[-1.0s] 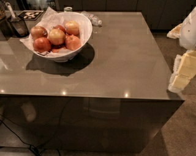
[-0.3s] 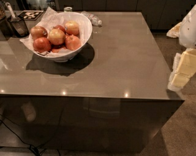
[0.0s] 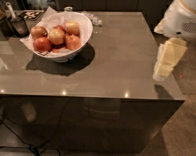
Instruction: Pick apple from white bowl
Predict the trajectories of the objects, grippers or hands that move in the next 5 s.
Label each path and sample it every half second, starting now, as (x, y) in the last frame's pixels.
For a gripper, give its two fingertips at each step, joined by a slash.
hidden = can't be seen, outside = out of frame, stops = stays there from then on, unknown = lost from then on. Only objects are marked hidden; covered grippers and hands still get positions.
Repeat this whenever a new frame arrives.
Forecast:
robot gripper: (159, 80)/(157, 71) (123, 61)/(123, 52) (99, 47)/(99, 39) (93, 45)/(93, 37) (78, 41)/(79, 33) (66, 38)/(68, 31) (61, 39)/(63, 31) (57, 39)/(59, 32) (55, 41)/(58, 33) (55, 47)/(58, 38) (56, 51)/(58, 41)

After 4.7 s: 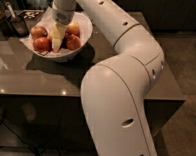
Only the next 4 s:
yellow-red apple: (57, 37) (57, 36) (56, 36) (56, 36) (56, 37) (56, 37) (53, 32) (50, 25) (47, 19)
robot gripper: (55, 49)/(58, 40) (56, 52)/(58, 42) (57, 53)/(59, 42) (58, 51)/(59, 41) (57, 50)/(59, 41) (57, 50)/(59, 41) (55, 45)/(56, 36) (52, 39)/(54, 30) (50, 35)/(52, 26)

